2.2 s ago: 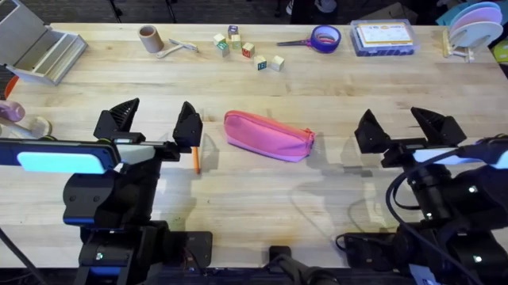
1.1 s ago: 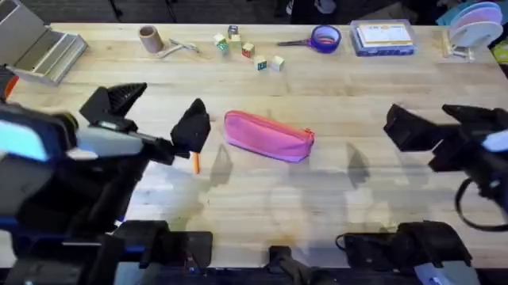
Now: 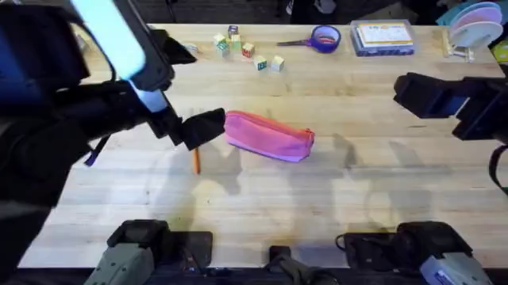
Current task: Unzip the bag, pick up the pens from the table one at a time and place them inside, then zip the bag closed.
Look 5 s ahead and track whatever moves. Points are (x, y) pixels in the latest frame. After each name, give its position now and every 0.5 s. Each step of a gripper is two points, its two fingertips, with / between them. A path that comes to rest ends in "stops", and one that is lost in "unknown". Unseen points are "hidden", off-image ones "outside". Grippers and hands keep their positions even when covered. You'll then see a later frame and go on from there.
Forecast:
robot's left gripper: (197, 61)/(224, 106) (229, 86)/(239, 122) (230, 94)/(240, 129) (231, 100)/(240, 133) (232, 108)/(241, 137) (236, 121)/(236, 121) stops
robot's right gripper: (402, 76)/(451, 79) (402, 76)/(451, 79) (401, 76)/(450, 79) (402, 76)/(450, 79) (402, 76)/(450, 79) (401, 77)/(450, 80) (371, 93)/(406, 97) (346, 108)/(374, 116) (333, 109)/(359, 123) (300, 118)/(330, 125) (298, 125)/(324, 133)

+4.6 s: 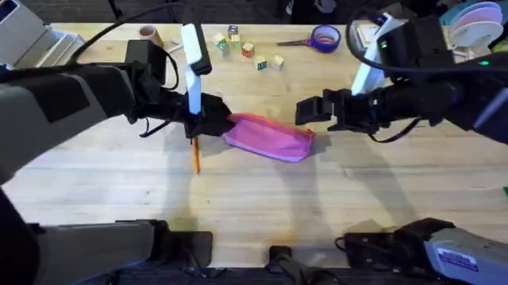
robot's left gripper: (236, 121)/(236, 121) (236, 121)/(236, 121) (236, 121)/(236, 121) (236, 121)/(236, 121) (236, 121)/(236, 121) (236, 121)/(236, 121) (236, 121)/(236, 121) (236, 121)/(236, 121) (233, 106)/(241, 136) (226, 102)/(236, 136) (218, 95)/(232, 135)
robot's right gripper: (298, 120)/(328, 126) (299, 125)/(322, 132) (308, 130)/(309, 130) (311, 117)/(311, 117) (293, 105)/(293, 105) (248, 106)/(248, 106) (227, 102)/(227, 102) (249, 101)/(285, 87) (264, 99)/(301, 79) (266, 104)/(302, 79) (276, 93)/(284, 84)

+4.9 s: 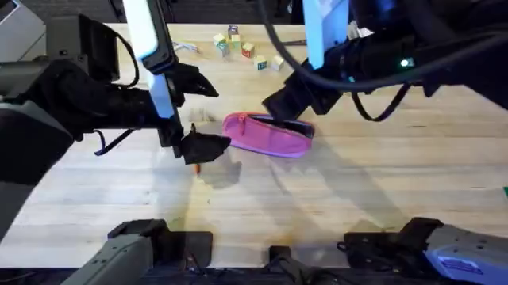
robot's left gripper: (218, 95)/(232, 135) (218, 94)/(232, 135) (218, 94)/(232, 135) (218, 94)/(232, 135) (216, 94)/(231, 133) (166, 87)/(202, 100) (126, 108)/(172, 106) (132, 117)/(177, 111) (166, 134)/(205, 128) (173, 137)/(209, 131) (176, 139)/(211, 133)
robot's right gripper: (270, 99)/(292, 77) (279, 100)/(279, 100) (273, 121)/(273, 121) (265, 125)/(266, 123) (258, 132)/(274, 100) (268, 87)/(300, 57) (285, 64)/(324, 43) (290, 68)/(330, 48) stops

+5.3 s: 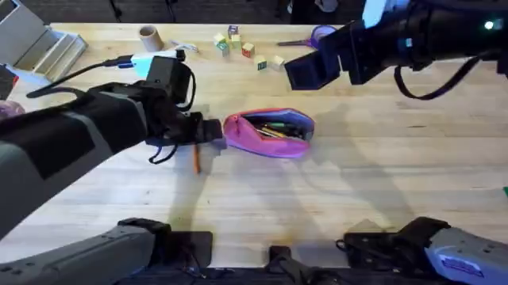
orange pen: (194, 148) (193, 148) (197, 108) (214, 71) (276, 59) (307, 89) (296, 112) (279, 121) hidden hidden hidden
robot's left gripper: (179, 140)/(209, 136) (195, 135)/(195, 135) (193, 111)/(193, 111) (214, 51)/(214, 51) (288, 41)/(288, 41) (328, 82)/(329, 82) (314, 109)/(314, 110) (277, 119)/(277, 120) (269, 111)/(282, 135) (257, 84)/(279, 121) (203, 77)/(235, 103)
robot's right gripper: (290, 69)/(330, 49) (290, 69)/(330, 49) (291, 69)/(331, 49) (319, 83)/(362, 57) (358, 112)/(403, 79) (360, 117)/(404, 83) (360, 117)/(404, 83) (361, 123)/(405, 89) (364, 123)/(409, 90) stops

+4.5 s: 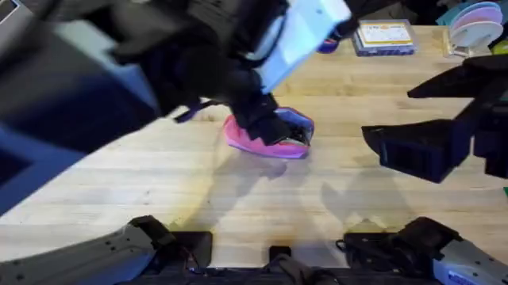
robot's left gripper: (257, 84)/(279, 121) (203, 77)/(235, 103) (194, 90)/(208, 129) (202, 104)/(201, 142) (209, 113)/(206, 144) (209, 111)/(207, 142) stops
robot's right gripper: (364, 123)/(409, 90) (364, 122)/(409, 89) (354, 120)/(398, 90) (296, 97)/(339, 78) (230, 117)/(275, 100) (210, 120)/(256, 120) (206, 115)/(248, 121) (209, 120)/(248, 125) (235, 120)/(236, 120) (233, 113)/(233, 113) (232, 111)/(232, 111)

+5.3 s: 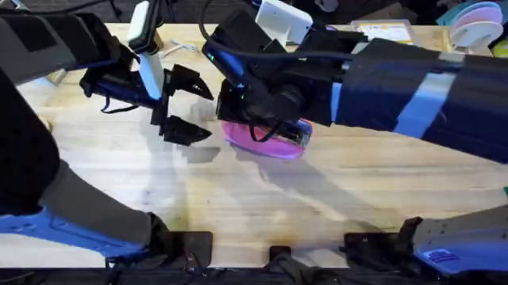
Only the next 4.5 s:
robot's left gripper: (213, 98)/(213, 130) (232, 95)/(229, 128) (234, 112)/(234, 115) (236, 114)/(236, 114) (237, 117)/(237, 117) stops
robot's right gripper: (232, 112)/(232, 112) (231, 112)/(231, 112) (233, 111)/(233, 111) (258, 108)/(258, 108) (300, 94)/(300, 94) (291, 95)/(308, 98) (266, 84)/(302, 88) (260, 93)/(296, 95) (251, 104)/(285, 103) (248, 112)/(275, 110)

